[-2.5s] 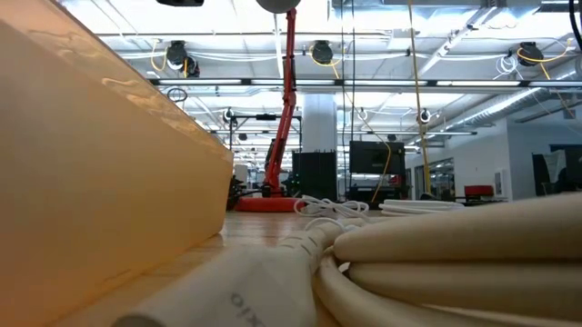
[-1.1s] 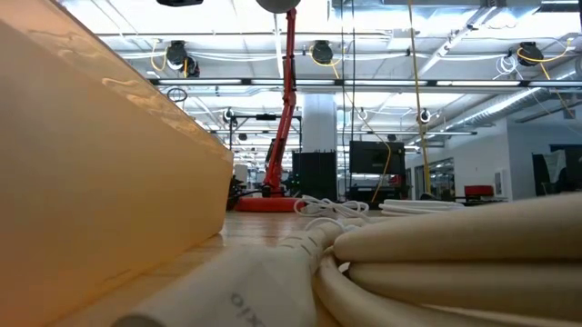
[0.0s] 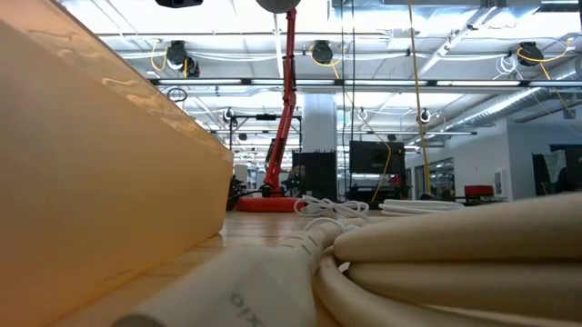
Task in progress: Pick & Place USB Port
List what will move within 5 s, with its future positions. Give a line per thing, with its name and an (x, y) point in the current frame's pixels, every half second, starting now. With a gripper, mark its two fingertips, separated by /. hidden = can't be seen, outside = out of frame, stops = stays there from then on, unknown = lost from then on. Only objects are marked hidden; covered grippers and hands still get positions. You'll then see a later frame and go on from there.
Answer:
left gripper: outside outside outside outside outside outside outside outside (114, 77)/(151, 65) (81, 104)/(123, 100) (48, 142)/(94, 142)

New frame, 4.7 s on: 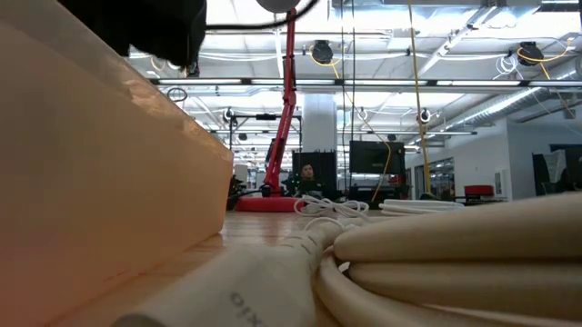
translucent orange plastic bin: (86, 168) (86, 168) (86, 168) (86, 168) (86, 168) (86, 168) (90, 167) (100, 165) stops
left gripper: (59, 123)/(105, 123) (41, 154)/(86, 154) (37, 158)/(83, 158) (25, 166)/(67, 166) (16, 163)/(52, 166) (10, 165)/(42, 169) (19, 186)/(52, 186) (36, 173)/(73, 173) outside outside outside
right gripper: outside outside outside outside outside outside outside outside outside (355, 53)/(367, 62) (378, 146)/(394, 153)

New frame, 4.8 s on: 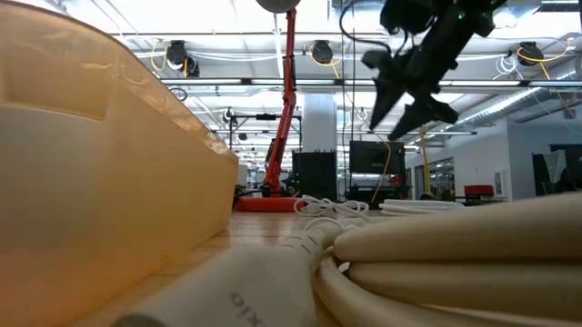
coiled beige USB cable: (405, 268) (405, 268) (405, 268) (405, 268) (405, 268) (405, 268) (405, 268) (405, 268) (405, 268) (444, 260) (464, 216)
right gripper: (371, 129)/(389, 139) (389, 173)/(401, 174) (379, 170)/(396, 177) (386, 105)/(400, 134) outside outside outside (541, 96)/(577, 100) (527, 241)/(571, 247) (528, 251)/(561, 256) (509, 216)/(530, 216)

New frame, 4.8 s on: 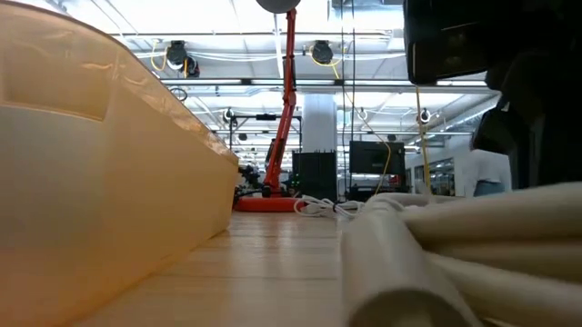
coiled beige USB cable: (473, 254) (450, 159) (427, 63) (325, 40) (282, 39) (285, 21) (298, 14) (300, 15) (282, 20) (235, 35) hidden
left gripper: outside outside outside outside outside (220, 8)/(232, 0) (254, 16)/(261, 2) (277, 18)/(281, 3) (268, 9)/(273, 3) (216, 11)/(221, 7) outside
right gripper: (532, 247)/(553, 251) (475, 169)/(496, 164) (417, 91)/(439, 76) (342, 50)/(353, 55) (305, 45)/(313, 55) (296, 27)/(307, 38) (296, 15)/(303, 26) (296, 7)/(302, 19) (296, 2)/(303, 13) outside outside

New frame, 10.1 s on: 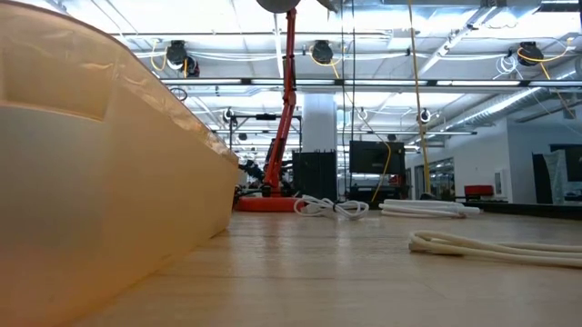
coiled beige USB cable: (326, 2) hidden hidden hidden hidden hidden (56, 13) (41, 25) hidden hidden hidden

